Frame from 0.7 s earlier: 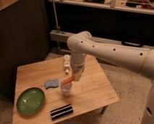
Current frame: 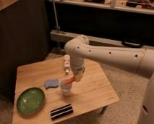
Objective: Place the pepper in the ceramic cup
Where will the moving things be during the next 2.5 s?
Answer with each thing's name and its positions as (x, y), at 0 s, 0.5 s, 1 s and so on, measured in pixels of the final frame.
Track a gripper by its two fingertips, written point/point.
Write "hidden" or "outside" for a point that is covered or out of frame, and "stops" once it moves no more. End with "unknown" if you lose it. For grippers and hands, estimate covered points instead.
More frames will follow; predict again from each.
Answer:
robot's right gripper: (76, 78)/(75, 77) (74, 77)/(74, 76) (74, 78)/(73, 77) (73, 78)/(72, 77) (75, 82)/(70, 73) (76, 84)/(68, 70)

